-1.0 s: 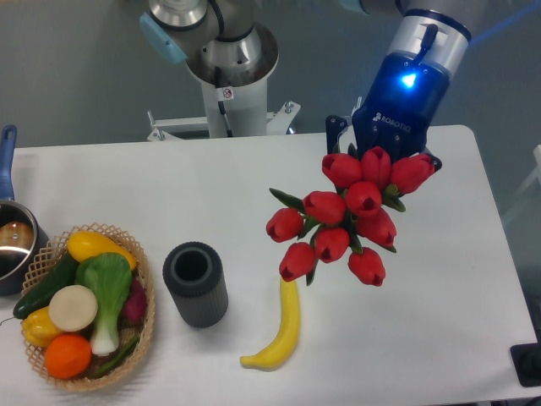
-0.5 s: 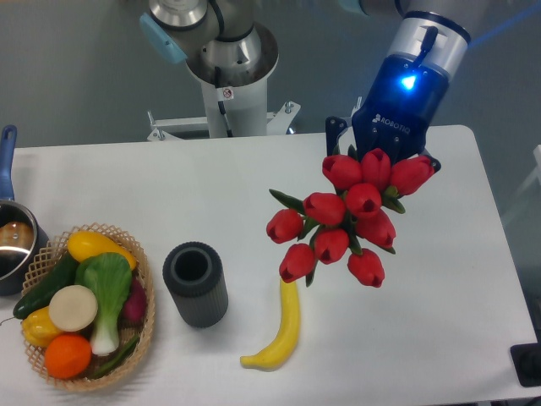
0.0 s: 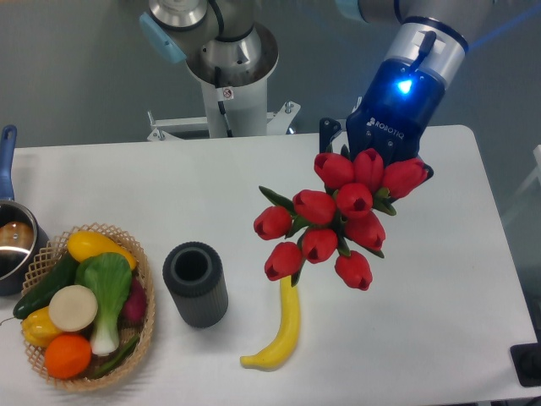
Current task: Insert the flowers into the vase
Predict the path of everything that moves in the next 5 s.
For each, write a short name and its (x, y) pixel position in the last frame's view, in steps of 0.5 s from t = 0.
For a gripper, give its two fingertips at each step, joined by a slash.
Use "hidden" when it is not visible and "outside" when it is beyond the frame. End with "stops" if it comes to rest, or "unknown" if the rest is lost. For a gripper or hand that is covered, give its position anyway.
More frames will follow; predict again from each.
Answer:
red tulip bouquet: (340, 217) (320, 222) (252, 216) (185, 210) (141, 210) (141, 221) (156, 232) (169, 239) (167, 244) (171, 258) (176, 267)
gripper: (348, 228)/(323, 215) (339, 239)/(314, 226) (275, 238)/(253, 220) (205, 238)/(187, 217) (155, 242)/(140, 220) (159, 252)/(145, 230) (175, 261)/(160, 240) (185, 267)/(171, 246) (180, 266)/(167, 246) (183, 274)/(170, 256) (190, 284)/(177, 266)

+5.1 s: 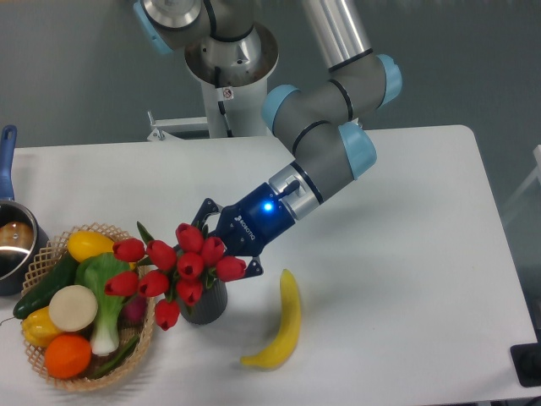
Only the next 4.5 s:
red tulip bouquet: (178, 269) (176, 268) (175, 258) (175, 243) (176, 228) (182, 245) stops
gripper: (191, 285)/(177, 265) (199, 288)/(177, 257) (209, 289)/(177, 245) (219, 281)/(183, 237) (230, 253)/(191, 215) (261, 232)/(218, 202) (279, 211)/(234, 186) (324, 169)/(277, 153) (342, 135)/(299, 117) (337, 140)/(295, 120)

